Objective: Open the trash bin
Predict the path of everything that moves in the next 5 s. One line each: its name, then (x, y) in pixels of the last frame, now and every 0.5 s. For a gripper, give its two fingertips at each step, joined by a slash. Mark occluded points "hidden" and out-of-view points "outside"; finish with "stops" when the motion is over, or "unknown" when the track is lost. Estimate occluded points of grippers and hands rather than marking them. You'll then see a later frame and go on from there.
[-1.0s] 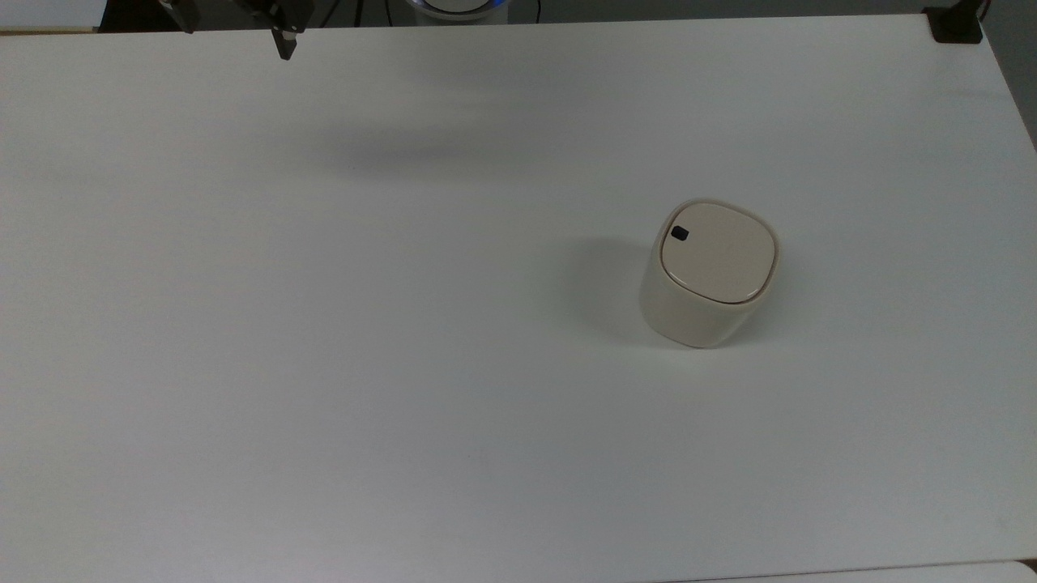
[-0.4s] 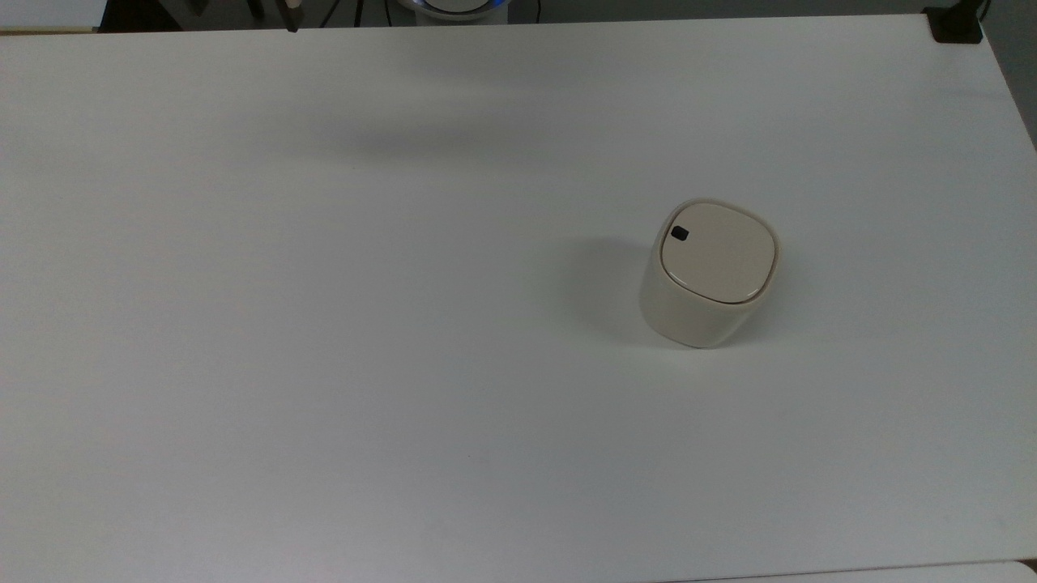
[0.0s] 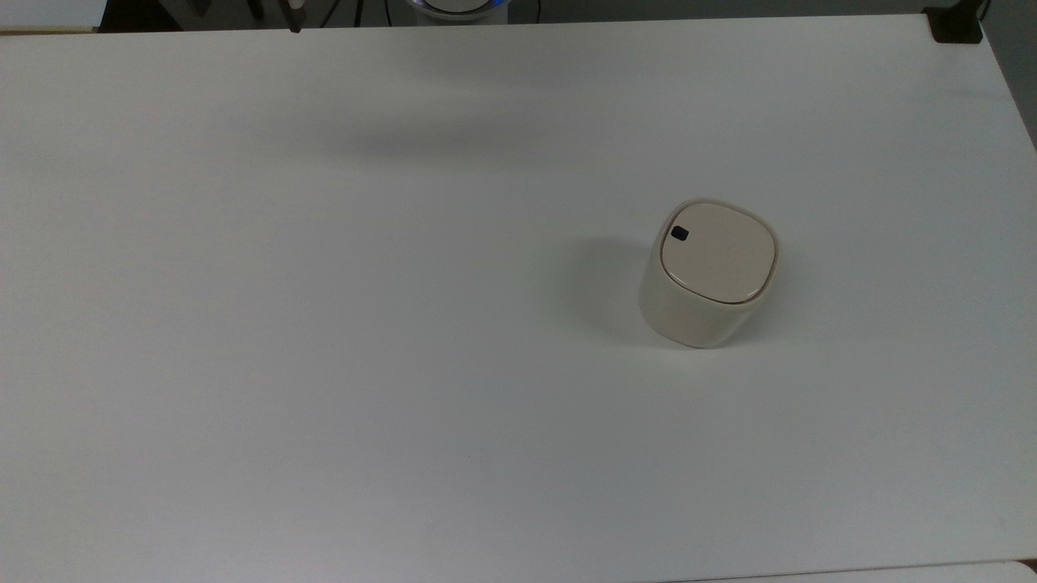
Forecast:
gripper: (210, 9)/(297, 24) (223, 17)/(310, 29) (278, 46)/(320, 51) (309, 59)/(310, 59) (413, 85)/(414, 85) (566, 117)/(567, 116) (666, 165)/(666, 165) (695, 208)/(695, 208) (705, 240)/(706, 240) (705, 243)/(705, 243) (647, 210)/(649, 209)

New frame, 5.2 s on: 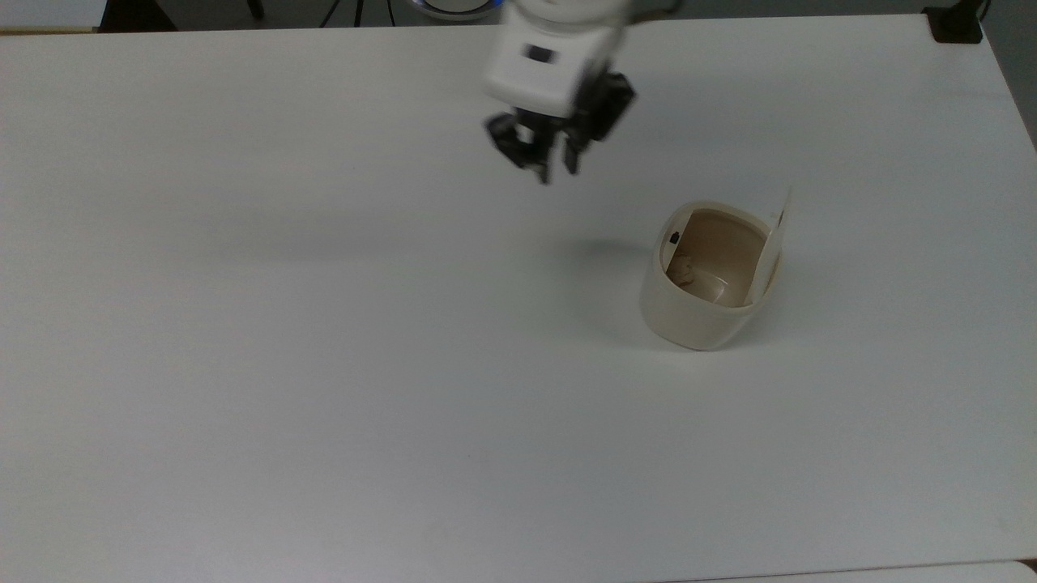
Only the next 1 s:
gripper: (550, 180)/(572, 172) (330, 85)/(421, 75) (267, 69)/(359, 79)

